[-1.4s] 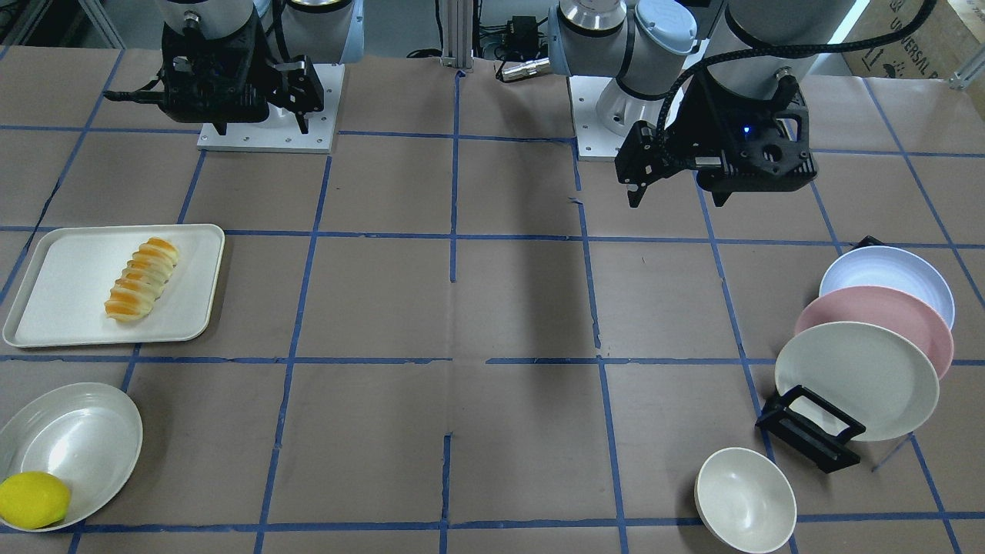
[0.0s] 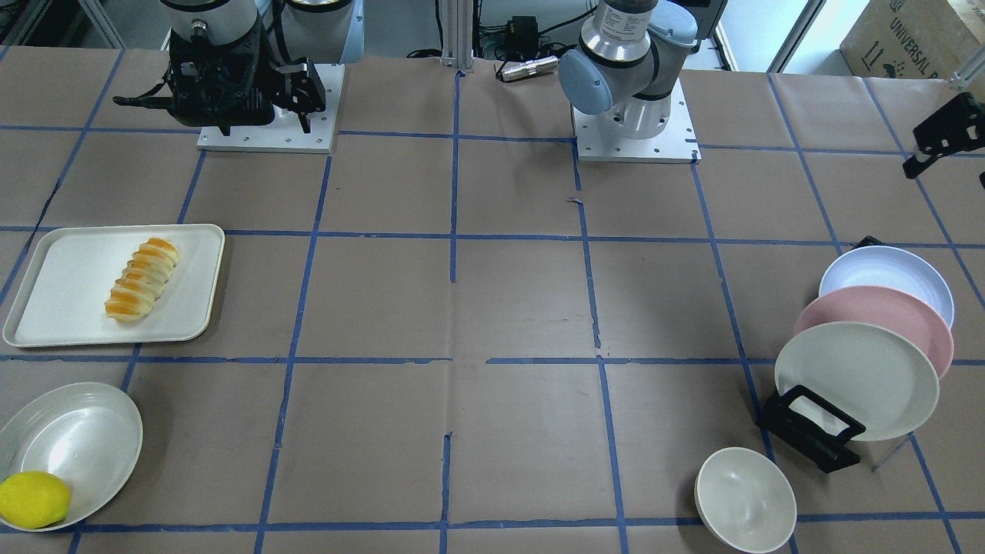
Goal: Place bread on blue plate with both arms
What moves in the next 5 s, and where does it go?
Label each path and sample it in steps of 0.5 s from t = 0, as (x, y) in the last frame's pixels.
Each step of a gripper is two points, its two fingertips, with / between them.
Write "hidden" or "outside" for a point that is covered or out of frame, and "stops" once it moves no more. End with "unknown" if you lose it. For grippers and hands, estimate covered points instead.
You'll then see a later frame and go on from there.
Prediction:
golden ridged bread loaf: (142, 279) (142, 279) (142, 279) (142, 279) (142, 279) (142, 279) (141, 280) (140, 262) (140, 220) (140, 177) (150, 153)
light blue plate: (886, 295) (886, 295) (886, 295) (887, 294) (887, 292) (888, 290) (902, 275) (881, 257) (804, 246) (728, 235) (636, 251)
robot's left gripper: (976, 185)/(906, 175) outside/(974, 198) outside/(965, 261) outside/(943, 293) (957, 324)/(921, 309) (942, 320)/(931, 315) (960, 304)/(958, 303) outside outside (858, 229)/(856, 228) (688, 268)/(685, 267)
robot's right gripper: (306, 130)/(233, 131) (301, 132)/(228, 135) (206, 176)/(135, 183) (163, 232)/(99, 235) (156, 267)/(98, 266) (164, 264)/(111, 259) (167, 266)/(125, 261) (155, 264)/(149, 264) (157, 237)/(151, 237) (136, 168)/(130, 168) (184, 127)/(178, 127)

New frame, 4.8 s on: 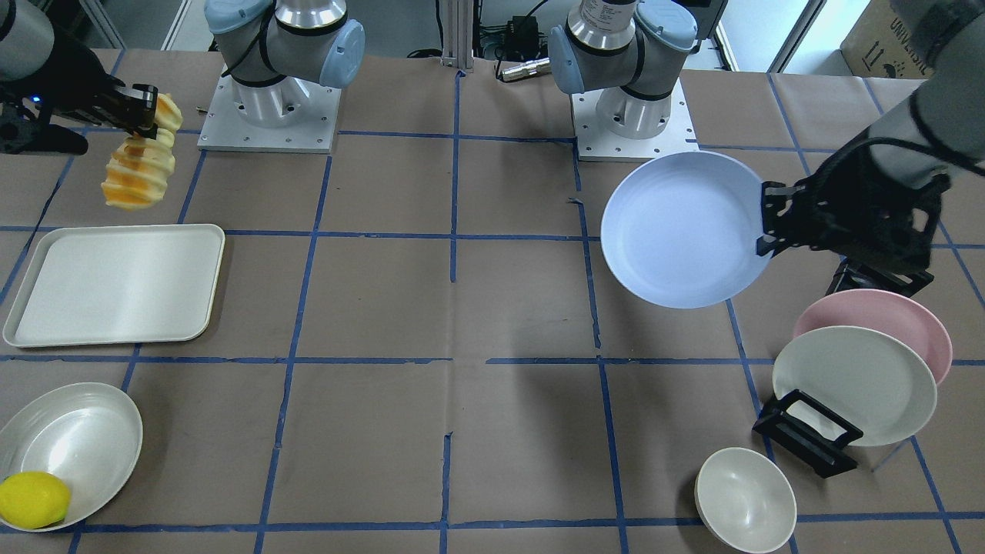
golden ridged bread loaf: (140, 154) (161, 152) (182, 150) (189, 151) (193, 153) (196, 155) (275, 214) (371, 285) (413, 320) (423, 335) (433, 350)
light blue plate: (686, 229) (576, 276) (466, 322) (447, 337) (448, 345) (449, 353) stops
robot's left gripper: (759, 251)/(756, 250) (613, 297)/(610, 296) (515, 353)/(512, 352) (495, 371)/(493, 370) (514, 390)/(482, 377) (560, 380)/(499, 360) (608, 349)/(541, 332) (639, 330)/(566, 314) (672, 293)/(596, 279) (718, 239)/(640, 230) (722, 226)/(646, 220)
robot's right gripper: (156, 135)/(150, 134) (198, 126)/(191, 126) (199, 125)/(193, 125) (200, 123)/(194, 123) (201, 123)/(195, 123) (205, 126)/(198, 126) (284, 178)/(278, 177) (388, 243)/(383, 243) (441, 301)/(435, 301) (444, 312)/(432, 312) (446, 318)/(428, 319)

